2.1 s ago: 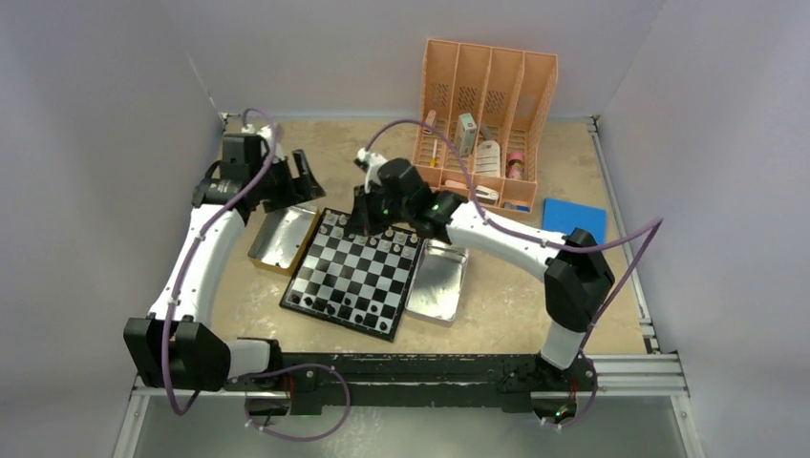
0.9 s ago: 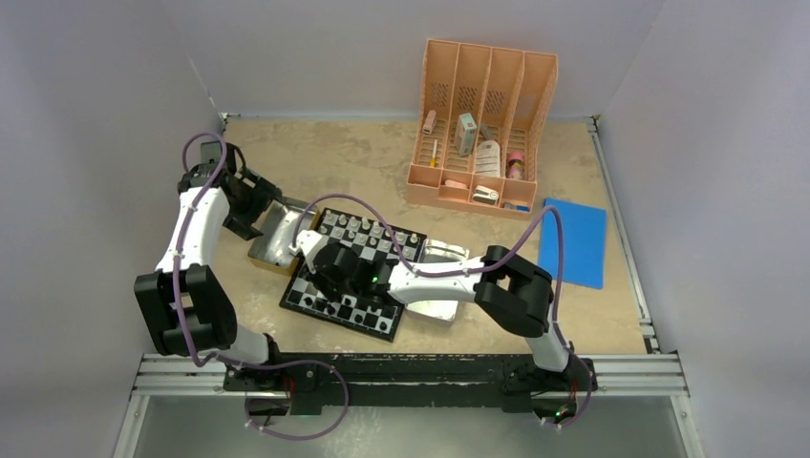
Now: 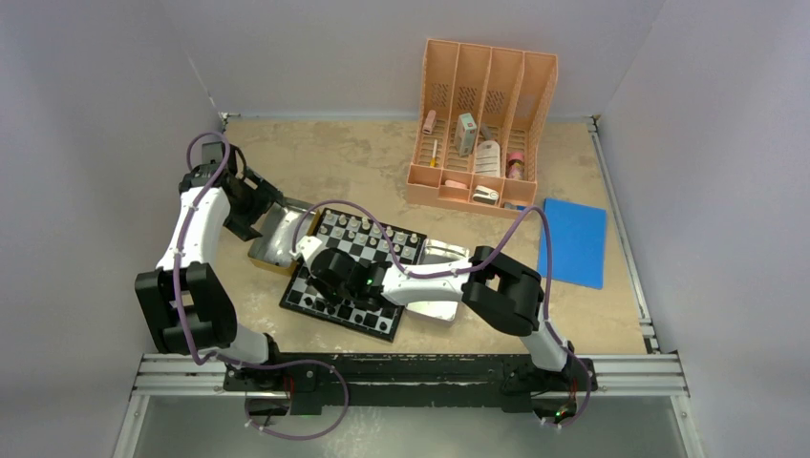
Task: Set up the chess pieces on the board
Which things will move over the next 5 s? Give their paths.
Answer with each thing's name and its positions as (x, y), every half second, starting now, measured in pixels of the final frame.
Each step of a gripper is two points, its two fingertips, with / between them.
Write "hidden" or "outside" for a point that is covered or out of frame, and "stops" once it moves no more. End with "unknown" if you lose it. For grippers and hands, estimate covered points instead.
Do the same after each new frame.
black chess pawn: (276, 259) (276, 259) (276, 259) (276, 259) (284, 250) (286, 247) (289, 241) hidden hidden hidden hidden
robot's left gripper: (261, 232)/(282, 206) (261, 232)/(282, 206) (259, 233)/(280, 208) (266, 242)/(285, 223) (288, 252)/(299, 237) (283, 248)/(289, 234) (291, 252)/(297, 239) (295, 249)/(300, 240) (297, 243)/(298, 242) (293, 237)/(294, 235) (292, 237)/(293, 235)
robot's right gripper: (322, 289)/(324, 287) (322, 290)/(325, 287) (316, 288)/(320, 284) (318, 267)/(325, 260) (334, 255)/(342, 249) (331, 254)/(339, 248) (326, 252)/(334, 246) stops

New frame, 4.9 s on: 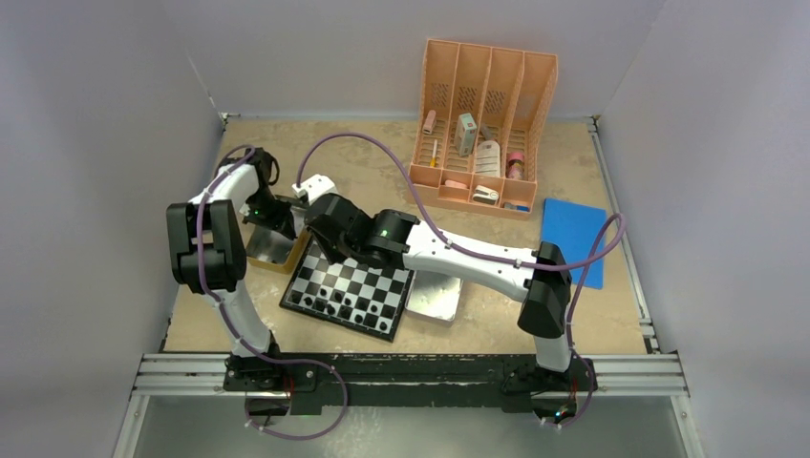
black chess pawn: hidden (292, 226) (308, 209) (337, 198) (347, 194) (349, 196) (350, 213) (349, 222) (352, 220) (357, 219) (359, 221)
robot's left gripper: (292, 237)/(293, 236) (287, 228)/(288, 226) (296, 199)/(297, 198) (340, 191)/(340, 190) (347, 189)/(348, 188) (347, 191)/(348, 191) (349, 215)/(350, 214) (346, 222)/(347, 221) (345, 223)/(350, 218) (347, 218)/(352, 211) (354, 222)/(358, 217)
robot's right gripper: (326, 246)/(333, 240) (330, 249)/(337, 243) (339, 211)/(354, 205) (351, 211)/(364, 203) (342, 211)/(354, 202) (345, 201)/(347, 200) (349, 224)/(350, 222) (347, 230)/(348, 227) (358, 222)/(358, 219) (358, 228)/(358, 225) (356, 230)/(356, 226)

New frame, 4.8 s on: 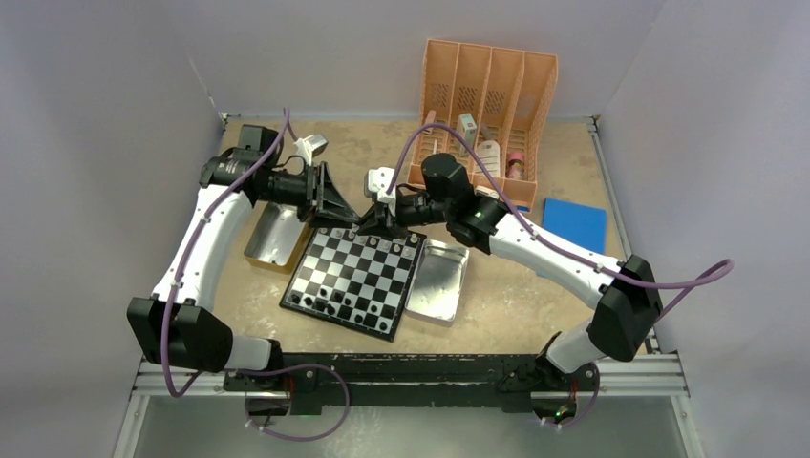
black chess pawn: (359, 221) (360, 222) (359, 224) (344, 240) (328, 277) (316, 284) stops
robot's left gripper: (354, 222)/(358, 217) (355, 221)/(359, 217) (358, 221)/(359, 220) (341, 241)/(343, 241) (323, 276)/(325, 275) (310, 281)/(312, 280) (312, 284)/(314, 283) (311, 286)/(313, 285) (308, 283)/(318, 277) (293, 235)/(303, 228) (253, 214)/(271, 211)
robot's right gripper: (357, 229)/(357, 226) (356, 230)/(356, 226) (356, 229)/(356, 226) (373, 241)/(387, 201) (405, 225)/(428, 185) (419, 226)/(443, 187) (419, 228)/(444, 190) (420, 227)/(445, 190) (420, 229)/(446, 192) (420, 227)/(446, 189) (410, 218)/(436, 181)

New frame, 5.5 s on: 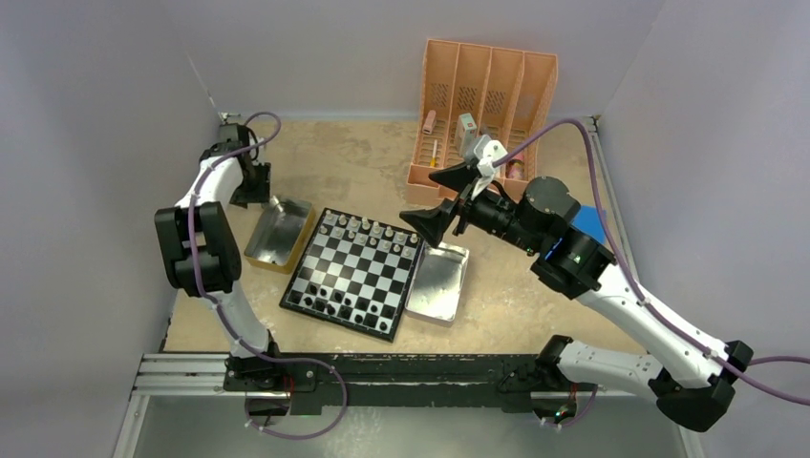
gold metal tin: (278, 234) (275, 229) (274, 225) (272, 219) (272, 216) (271, 219) (271, 222) (270, 224) (270, 224) (270, 224) (266, 230)
robot's left gripper: (249, 205)/(264, 206) (254, 203)/(263, 203) (258, 209)/(260, 209) (238, 213)/(239, 212) (238, 219)/(239, 218) (239, 225)/(241, 223) (237, 217)/(241, 212) (261, 210)/(265, 209) (274, 223)/(279, 227) (277, 238)/(281, 243) (282, 241)/(285, 245)
robot's right gripper: (402, 211)/(428, 175) (397, 204)/(426, 170) (394, 199)/(423, 166) (393, 198)/(421, 165) (392, 196)/(421, 163) (392, 196)/(421, 163) (392, 196)/(421, 162) (395, 191)/(425, 155) (394, 193)/(423, 156) (397, 194)/(426, 157) (407, 187)/(440, 151)

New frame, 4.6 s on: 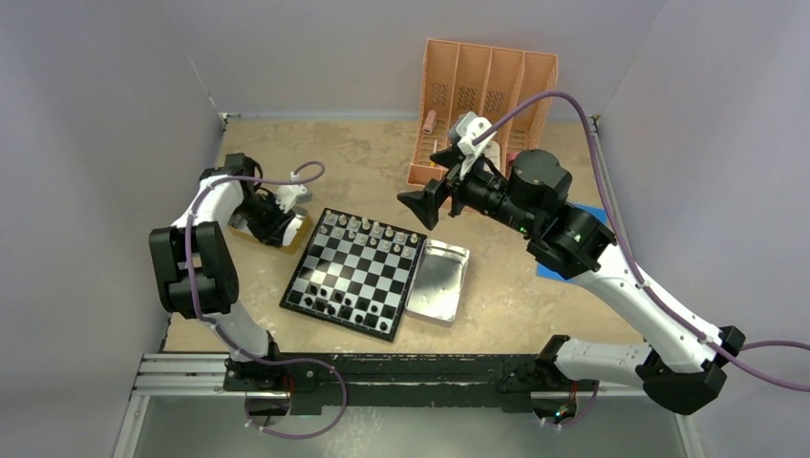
gold metal tin: (270, 224) (265, 231) (260, 239) (266, 239) (273, 238) stops
robot's left gripper: (278, 240)/(282, 245) (284, 240)/(286, 242) (290, 230)/(291, 231) (297, 220)/(297, 220) (306, 218)/(308, 218) (311, 215)/(312, 215) (311, 206)/(317, 206) (287, 199)/(293, 199) (281, 217)/(290, 218) (287, 212)/(294, 214) (291, 210)/(294, 211)
robot's right gripper: (399, 192)/(429, 156) (407, 186)/(440, 151) (407, 185)/(441, 150) (410, 187)/(443, 153) (411, 189)/(444, 154) (415, 190)/(448, 156) (415, 192)/(448, 158) (417, 190)/(450, 156) (417, 189)/(451, 155) (414, 188)/(448, 155) (411, 185)/(446, 153)

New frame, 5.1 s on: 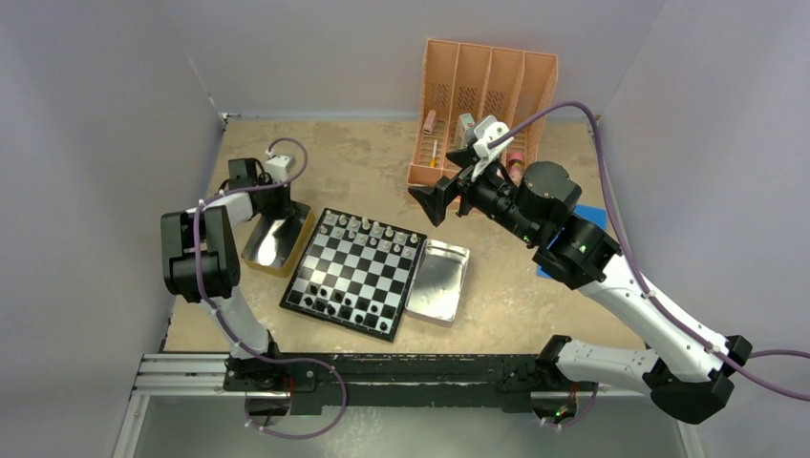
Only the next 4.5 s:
black chess pawn: (290, 214) hidden (301, 207) (309, 231) (308, 243) (299, 261) (297, 275) (298, 281) stops
robot's left gripper: (292, 210)/(293, 211) (281, 198)/(282, 198) (300, 205)/(302, 205) (310, 232)/(312, 232) (309, 241)/(311, 242) (296, 264)/(297, 265) (297, 277)/(298, 278) (298, 288)/(299, 290) stops
robot's right gripper: (411, 185)/(446, 153) (411, 178)/(447, 148) (413, 184)/(448, 155) (427, 178)/(464, 149) (436, 181)/(474, 149) (447, 178)/(488, 147) (457, 180)/(499, 150) (461, 185)/(502, 154) (466, 185)/(508, 155) (467, 186)/(510, 155)

